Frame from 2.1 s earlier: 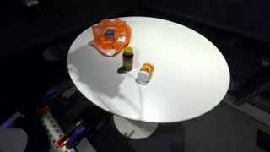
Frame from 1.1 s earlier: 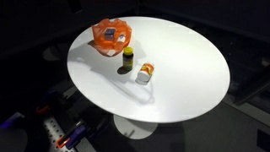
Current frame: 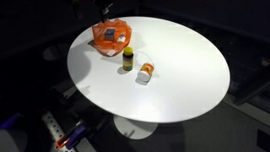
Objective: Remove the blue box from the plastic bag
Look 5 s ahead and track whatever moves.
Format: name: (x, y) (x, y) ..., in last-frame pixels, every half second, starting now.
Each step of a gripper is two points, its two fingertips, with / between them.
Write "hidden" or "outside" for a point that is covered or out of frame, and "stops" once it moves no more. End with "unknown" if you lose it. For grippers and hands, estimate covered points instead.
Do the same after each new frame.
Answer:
gripper: (104, 23)/(81, 19) (106, 23)/(83, 19) (113, 25)/(93, 24) (113, 28)/(96, 26) (114, 29)/(97, 28) (115, 30)/(99, 29) (114, 34)/(99, 33) (114, 34)/(100, 33) (115, 35)/(101, 33) (117, 35)/(104, 34) (120, 36)/(106, 35)

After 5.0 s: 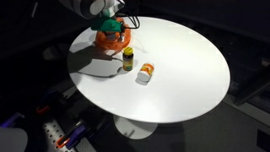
blue box: (111, 34) (111, 34) (112, 34) (112, 32) (114, 30) (120, 30) (130, 35) (135, 45) (134, 55) (133, 60) (133, 61)
dark bottle with yellow cap: (128, 59) (128, 59) (128, 59) (128, 59) (128, 59) (128, 59) (128, 59) (128, 59) (127, 61) (126, 63) (126, 64)
gripper: (120, 36)/(106, 35) (118, 36)/(104, 35) (116, 37)/(107, 36) (117, 34)/(108, 33) (118, 34)/(107, 33) (125, 32)/(114, 30) (137, 38)/(125, 36) (141, 49)/(130, 46) (138, 58)/(127, 55) (135, 63)/(124, 59) (138, 61)/(122, 55)

